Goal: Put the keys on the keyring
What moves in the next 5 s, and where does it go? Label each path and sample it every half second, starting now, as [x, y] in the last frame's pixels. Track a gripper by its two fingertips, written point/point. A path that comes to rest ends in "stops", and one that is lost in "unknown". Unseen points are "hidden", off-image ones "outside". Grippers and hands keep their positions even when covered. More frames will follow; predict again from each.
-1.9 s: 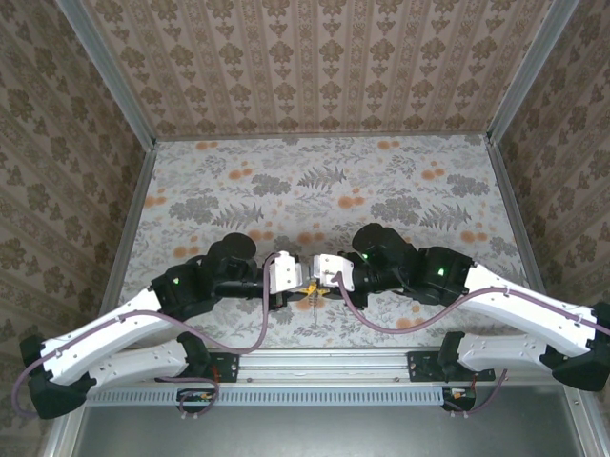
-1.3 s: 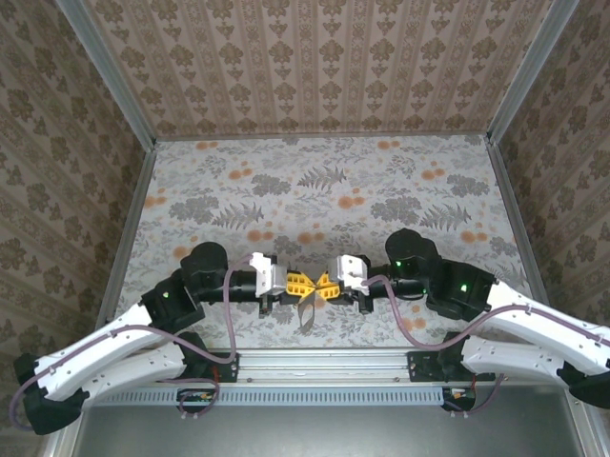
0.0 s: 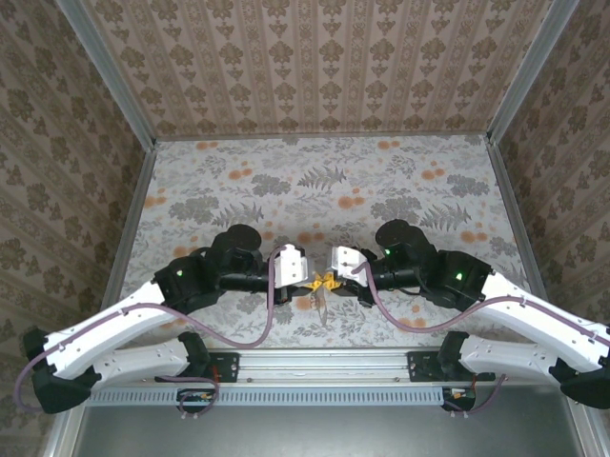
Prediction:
robot's right gripper: [324, 283]/[324, 282] [324, 288]/[324, 280] [325, 284]/[325, 283] [322, 277]/[322, 276] [323, 280]/[323, 279] [321, 282]/[321, 278] [318, 284]/[319, 278] [314, 287]/[315, 278] [329, 285]/[331, 265] [316, 285]/[317, 269] [316, 283]/[316, 273]

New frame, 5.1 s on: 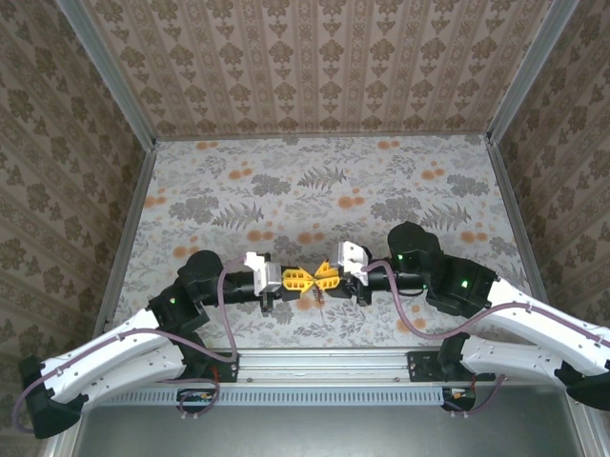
metal keyring holder: [319, 301] [318, 295] [316, 291] [314, 292] [311, 296] [305, 296] [311, 289] [317, 283] [317, 290] stops
red-headed key: [319, 293] [319, 289] [317, 285] [314, 281] [313, 280] [313, 281] [317, 279] stops
robot's left gripper: [313, 282]/[313, 282] [310, 266]/[312, 278] [307, 264]/[310, 276] [309, 273]/[309, 273] [310, 279]/[310, 279] [309, 279]/[309, 279] [311, 275]/[311, 275] [306, 264]/[308, 275] [308, 261]/[311, 275] [313, 267]/[315, 277] [316, 276]/[316, 276]

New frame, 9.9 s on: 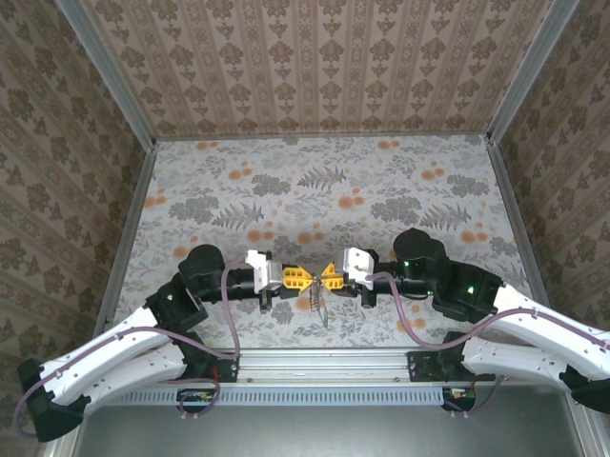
metal keyring holder: [319, 301] [316, 298] [314, 299] [313, 300] [312, 300] [322, 301] [313, 283] [321, 268] [327, 274] [333, 281] [338, 288]
red-headed key: [319, 288] [318, 283] [318, 282] [316, 285] [318, 291] [317, 290] [315, 276] [325, 256] [325, 266] [325, 276] [325, 286]
robot's left gripper: [312, 280]/[312, 280] [310, 280]/[310, 280] [310, 280]/[310, 280] [310, 281]/[310, 281] [312, 282]/[312, 282] [308, 279]/[308, 279] [304, 267]/[304, 267] [318, 244]/[318, 244] [343, 231]/[343, 231] [318, 274]/[318, 274] [310, 269]/[315, 274]
robot's right gripper: [322, 281]/[323, 275] [322, 283]/[323, 277] [322, 281]/[322, 280] [318, 279]/[318, 278] [316, 282]/[316, 281] [330, 283]/[338, 254] [338, 267]/[362, 234] [363, 246]/[394, 222] [372, 240]/[405, 219] [371, 243]/[403, 222] [371, 246]/[404, 227]

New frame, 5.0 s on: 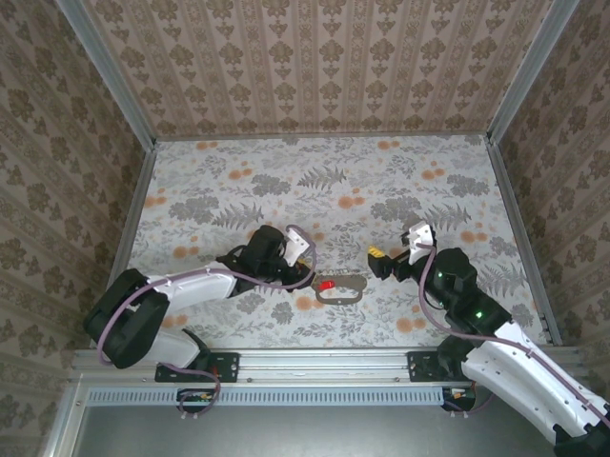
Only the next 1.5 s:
robot's left gripper: [309, 269]/[315, 274] [248, 228]/[280, 243] [174, 229]/[211, 224] [176, 229]/[211, 226]
robot's right gripper: [371, 245]/[404, 227] [395, 243]/[431, 234] [394, 233]/[427, 225] [398, 220]/[431, 214]

